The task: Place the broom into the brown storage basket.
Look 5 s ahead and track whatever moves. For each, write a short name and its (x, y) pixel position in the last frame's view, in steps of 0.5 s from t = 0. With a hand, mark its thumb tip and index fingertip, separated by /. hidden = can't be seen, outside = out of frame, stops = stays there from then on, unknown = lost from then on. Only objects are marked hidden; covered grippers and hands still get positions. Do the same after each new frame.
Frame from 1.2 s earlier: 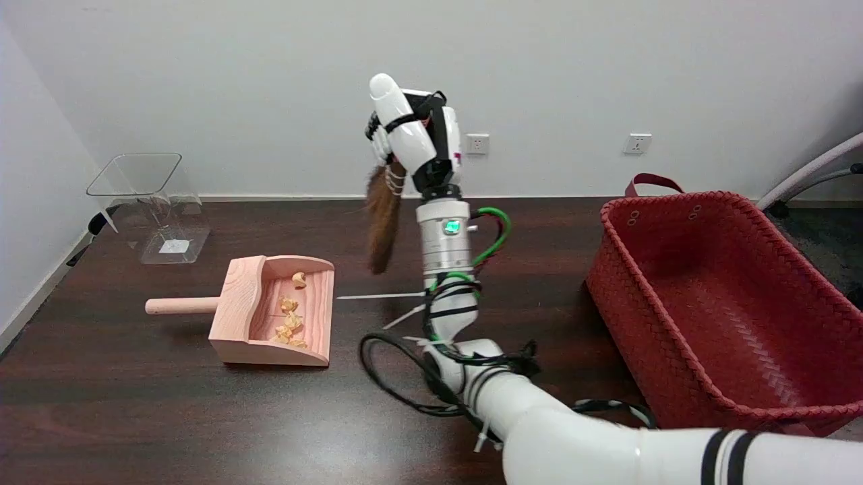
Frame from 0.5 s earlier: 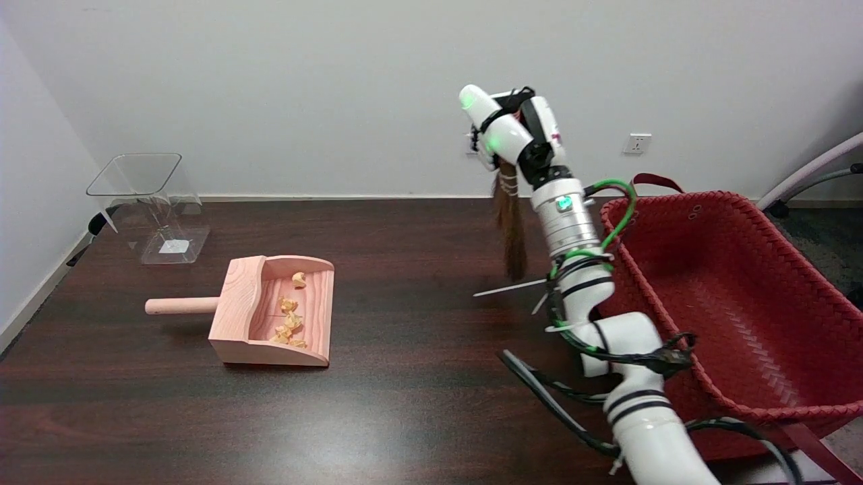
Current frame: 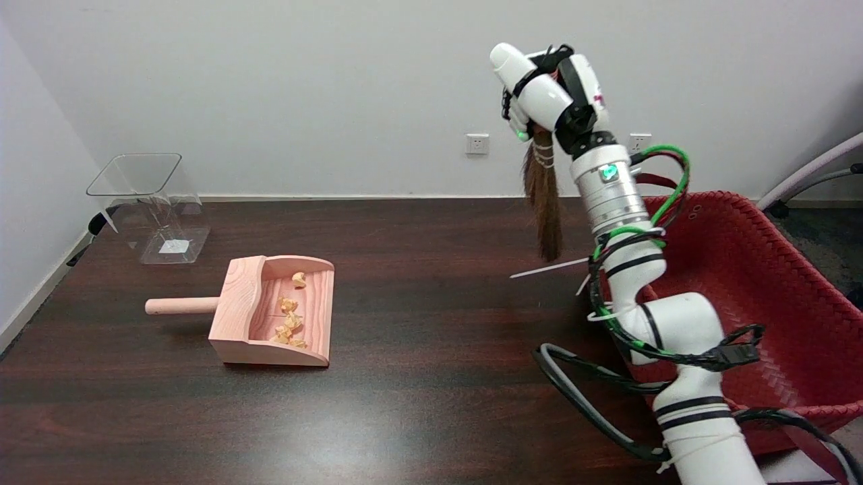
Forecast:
straw hand broom: (543, 182) (583, 163) (634, 151) (688, 141) (719, 148) (700, 169) (675, 194) (661, 219) (649, 239) (640, 250) (631, 261)
white five-fingered robot hand: (500, 50)/(515, 97) (555, 20)/(569, 70) (637, 7)/(646, 45) (725, 0)/(728, 20) (778, 0)/(780, 22) (752, 6)/(758, 47) (699, 35)/(713, 84) (656, 77)/(673, 122) (621, 113)/(642, 155) (599, 141)/(621, 180) (577, 168)/(600, 204)

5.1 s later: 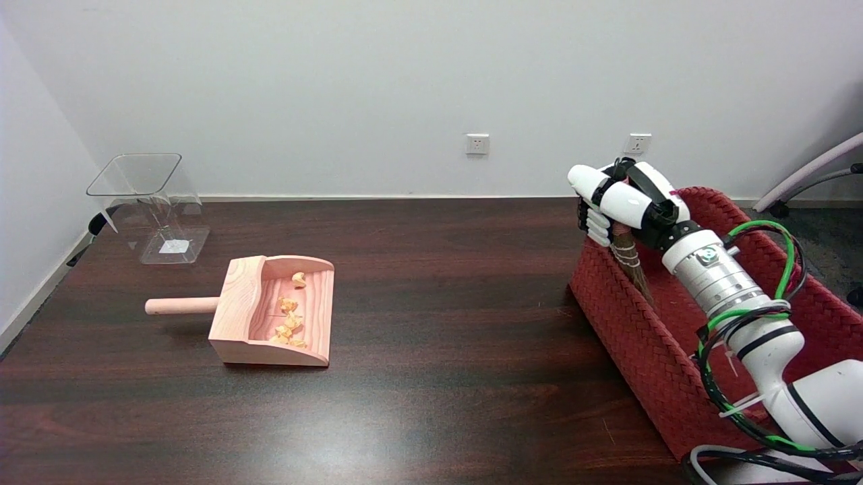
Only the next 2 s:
white five-fingered robot hand: (573, 174)/(596, 209) (575, 173)/(576, 207) (577, 175)/(563, 178) (580, 167)/(570, 147) (594, 152)/(583, 132)

